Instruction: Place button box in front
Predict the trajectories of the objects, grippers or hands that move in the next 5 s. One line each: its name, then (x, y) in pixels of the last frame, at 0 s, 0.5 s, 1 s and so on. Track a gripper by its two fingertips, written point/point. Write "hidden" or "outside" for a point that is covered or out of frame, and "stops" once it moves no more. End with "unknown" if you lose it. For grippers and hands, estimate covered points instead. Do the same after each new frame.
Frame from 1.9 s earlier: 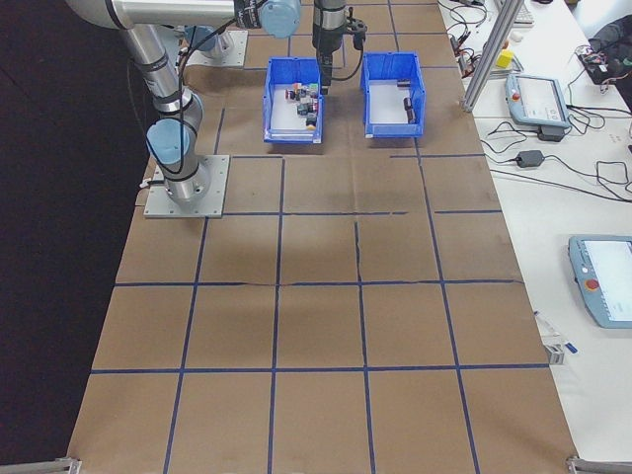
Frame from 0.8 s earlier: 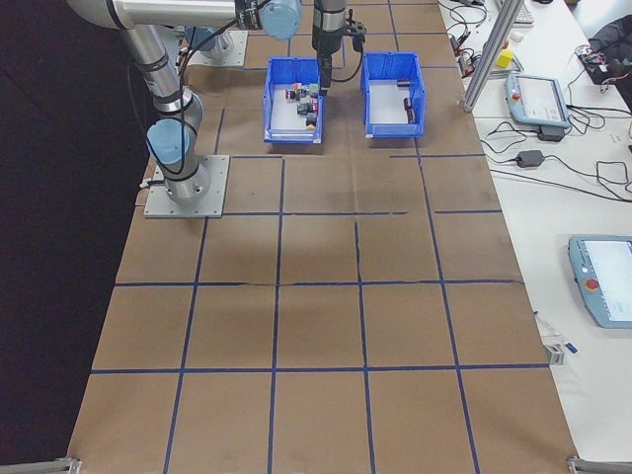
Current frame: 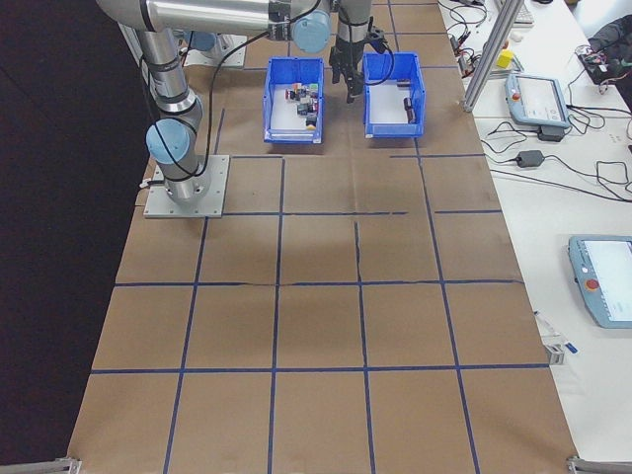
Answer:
blue bin with black cylinders: (393, 95) (393, 95) (393, 95) (393, 95) (393, 95) (393, 95) (393, 95) (392, 95) (400, 106) (409, 120) (418, 133)
robot's left gripper: outside outside (262, 7)/(283, 18) (252, 47)/(276, 51) (251, 65)/(276, 68) (252, 75)/(277, 78) (255, 84)/(278, 85) (266, 96)/(271, 96) (257, 100)/(257, 100) (255, 94)/(255, 94) (270, 80)/(270, 80)
robot's right gripper: (336, 85)/(350, 103) (353, 80)/(378, 92) (364, 70)/(391, 74) (356, 59)/(381, 61) (354, 64)/(378, 65) (354, 80)/(378, 79) (362, 86)/(369, 86) (366, 85)/(368, 85) (375, 84)/(377, 83) (386, 97)/(388, 97) (389, 117)/(392, 116)

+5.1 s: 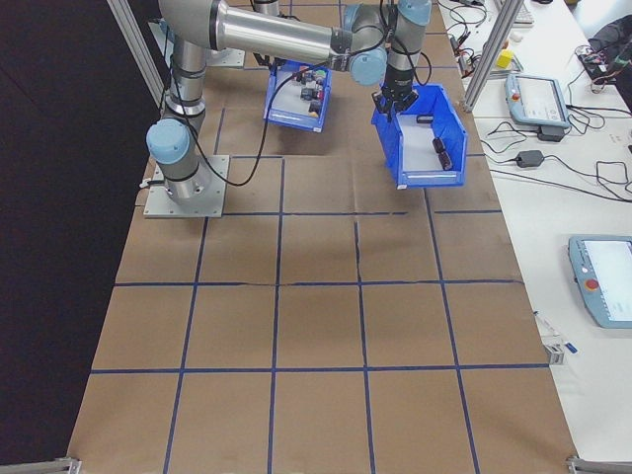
blue bin with colored buttons: (298, 93) (338, 80) (368, 80) (393, 88) (407, 93) stops
blue bin with black cylinders: (420, 136) (392, 155) (374, 164) (362, 168) (352, 169) (346, 166) (339, 164) (323, 156) (313, 141) (304, 125) (298, 113)
robot's left gripper: (275, 77)/(275, 77) (310, 60)/(310, 60) (355, 70)/(355, 70) (377, 88)/(386, 86) (376, 78)/(398, 72) (367, 50)/(392, 46) outside/(357, 9) outside outside outside outside
robot's right gripper: (388, 121)/(390, 121) (359, 143)/(362, 142) (330, 148)/(332, 148) (321, 153)/(324, 153) (321, 154)/(324, 154) (320, 155)/(322, 155) (308, 149)/(311, 149) (294, 141)/(297, 141) (285, 122)/(288, 122) (276, 109)/(279, 109) (271, 100)/(274, 100)

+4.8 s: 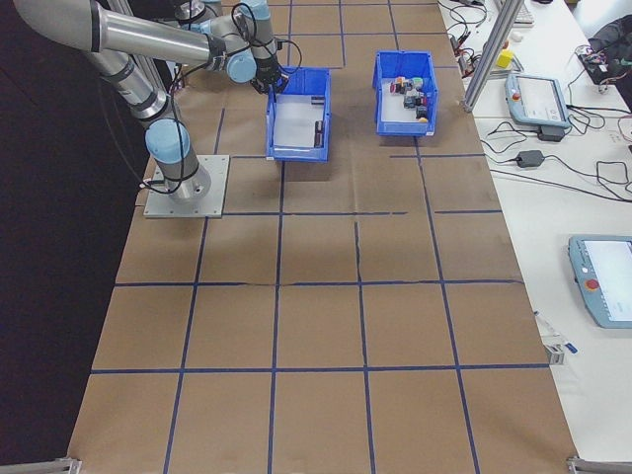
robot's right gripper: (273, 102)/(276, 102) (269, 98)/(272, 98) (267, 98)/(273, 97) (259, 95)/(283, 92) (269, 85)/(293, 83) (273, 82)/(298, 83) (283, 85)/(307, 89) (303, 84)/(317, 99) (330, 73)/(335, 93) (339, 75)/(338, 96) (339, 76)/(337, 96)

